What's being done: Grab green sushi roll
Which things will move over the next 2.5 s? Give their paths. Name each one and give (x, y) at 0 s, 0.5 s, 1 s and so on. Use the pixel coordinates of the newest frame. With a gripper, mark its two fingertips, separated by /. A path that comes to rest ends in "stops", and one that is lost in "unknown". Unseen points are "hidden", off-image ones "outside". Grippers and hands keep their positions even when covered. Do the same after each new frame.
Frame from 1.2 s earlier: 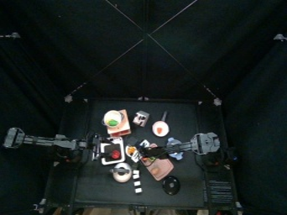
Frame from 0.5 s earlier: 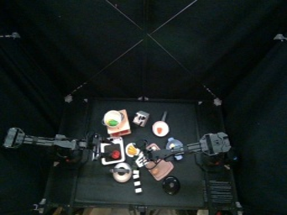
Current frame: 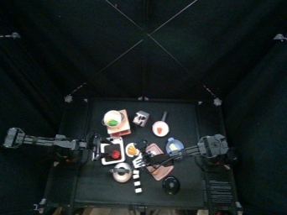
robot's right gripper: (134, 163)/(143, 158) (133, 165)/(141, 161) (131, 166)/(139, 163) (129, 164)/(137, 161) stops

